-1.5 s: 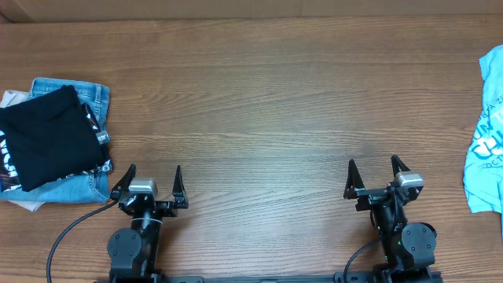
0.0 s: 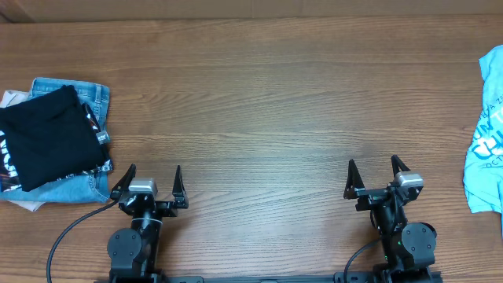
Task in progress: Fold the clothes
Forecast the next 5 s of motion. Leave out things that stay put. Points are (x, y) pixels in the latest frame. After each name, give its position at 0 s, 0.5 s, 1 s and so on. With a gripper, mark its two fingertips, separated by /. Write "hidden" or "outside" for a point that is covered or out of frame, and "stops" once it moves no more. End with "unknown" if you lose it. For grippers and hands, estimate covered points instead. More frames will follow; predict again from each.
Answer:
robot's left gripper: (136, 166)/(178, 166) (136, 166)/(178, 166) (136, 166)/(178, 166) (136, 165)/(178, 166) (136, 166)/(178, 166) (132, 170)/(176, 170) (121, 153)/(168, 152) (124, 143)/(170, 140) stops
robot's right gripper: (351, 162)/(392, 158) (351, 162)/(392, 158) (351, 162)/(392, 158) (351, 162)/(392, 158) (350, 162)/(391, 157) (364, 159)/(405, 160) (366, 127)/(409, 133) (417, 105)/(457, 126) (473, 163)/(498, 196) (461, 172)/(482, 203) (466, 179)/(466, 180)

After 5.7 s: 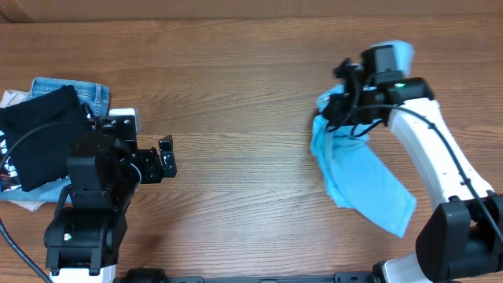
light blue printed T-shirt: (360, 148) (361, 133) (364, 128) (363, 128) (363, 128) (363, 128) (363, 128) (352, 124) (300, 108) (267, 116) (256, 123)
robot's left gripper: (124, 140)/(170, 138) (124, 140)/(170, 138) (131, 135)/(176, 134) (199, 120)/(238, 131) (289, 133)/(319, 150) (316, 139)/(340, 151) (337, 148)/(347, 154) (322, 156)/(322, 156) (230, 101)/(230, 101) (226, 106)/(226, 106) (217, 98)/(218, 98)
robot's right gripper: (324, 115)/(326, 115) (380, 84)/(384, 86) (419, 110)/(435, 121) (440, 121)/(455, 136) (446, 127)/(459, 143) (445, 127)/(459, 143) (445, 127)/(459, 143) (445, 127)/(459, 143) (419, 117)/(434, 130) (340, 102)/(360, 106) (285, 104)/(307, 102)

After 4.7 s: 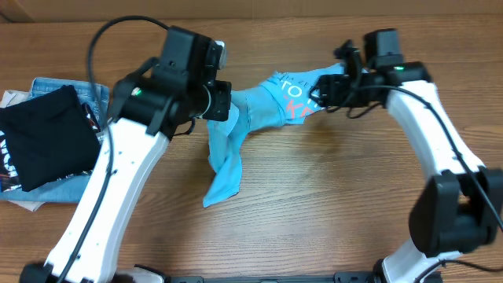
light blue printed T-shirt: (259, 116) (253, 127) (253, 126) (269, 112) (283, 95) (284, 88) (341, 95) (344, 103) (307, 111) (294, 114) (294, 114)
robot's left gripper: (220, 98)/(220, 98) (217, 99)/(217, 99) (217, 99)/(217, 99) (203, 101)/(203, 101) (168, 86)/(168, 86) (135, 66)/(135, 66) (152, 86)/(165, 86) (163, 94)/(181, 94) (159, 93)/(182, 93) (161, 101)/(188, 100) (200, 152)/(222, 149)
robot's right gripper: (308, 96)/(330, 96) (275, 122)/(296, 121) (259, 134)/(274, 132) (279, 134)/(279, 134) (393, 40)/(393, 40) (434, 48)/(434, 48) (444, 35)/(444, 35) (410, 9)/(410, 9) (278, 89)/(299, 81) (342, 69)/(371, 69) (354, 68)/(385, 70)

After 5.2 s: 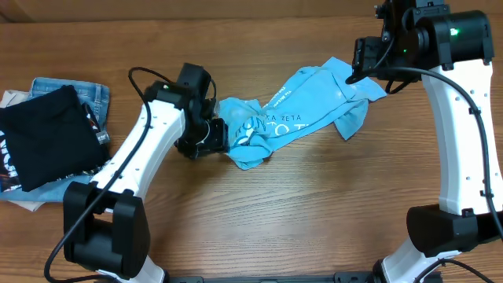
light blue printed T-shirt: (294, 114) (294, 114) (294, 114) (259, 113) (241, 114) stops
robot's left gripper: (208, 153)/(228, 150) (218, 146)/(238, 144) (231, 146)/(232, 146) (170, 101)/(170, 101) (169, 109)/(169, 109) stops
robot's right gripper: (354, 68)/(386, 70) (354, 68)/(386, 70) (353, 69)/(387, 72) (353, 90)/(384, 96) (323, 125)/(347, 125) (313, 128)/(336, 123) (288, 165)/(309, 157) (269, 159)/(290, 157) (258, 156)/(280, 161) (258, 155)/(279, 161) (262, 149)/(276, 153)

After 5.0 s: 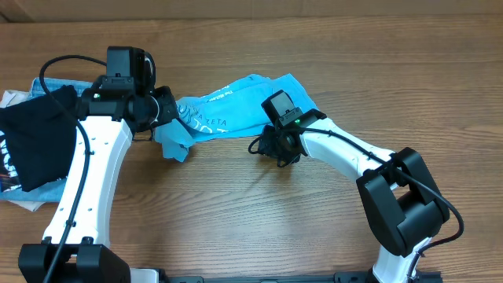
light blue printed T-shirt: (241, 114) (241, 114) (241, 114) (245, 124) (257, 128) (260, 125) (282, 133) stops
robot's left gripper: (166, 111)/(168, 111) (166, 111)/(167, 111) (166, 112)/(168, 111) (161, 112)/(162, 112) (159, 116)/(160, 116) (155, 117)/(156, 117) (152, 114)/(155, 113) (171, 138)/(179, 135) (174, 148)/(191, 143) (189, 151)/(191, 150) (181, 148)/(181, 148)
robot's right gripper: (262, 149)/(276, 153) (269, 149)/(271, 149) (272, 150)/(272, 150) (324, 135)/(324, 135) (375, 135)/(375, 135) (413, 125)/(413, 125) (431, 134)/(432, 135) stops

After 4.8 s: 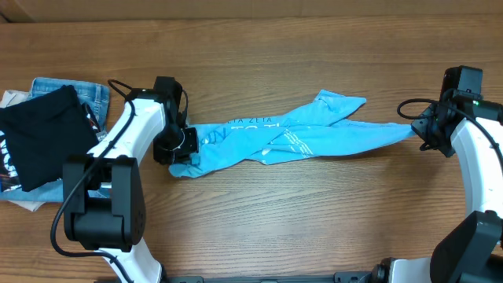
light blue printed T-shirt: (283, 136) (271, 123) (255, 105) (254, 81) (275, 108) (276, 131) (275, 140) (271, 146) stops
robot's left gripper: (188, 162)/(189, 162) (128, 80)/(128, 80) (106, 81)/(106, 81) (91, 16)/(91, 16) (152, 88)/(153, 88) (182, 148)/(182, 148) (167, 164)/(167, 164) (148, 195)/(148, 195) (149, 186)/(149, 186) (151, 184)/(151, 183) (152, 173)/(154, 173)
robot's right gripper: (430, 137)/(431, 137) (465, 96)/(465, 96) (473, 86)/(473, 86) (456, 43)/(456, 43) (436, 105)/(437, 105) (435, 128)/(445, 133) (374, 104)/(386, 109) (306, 89)/(324, 91) (273, 94)/(293, 96) (286, 102)/(287, 102) (301, 100)/(301, 100)

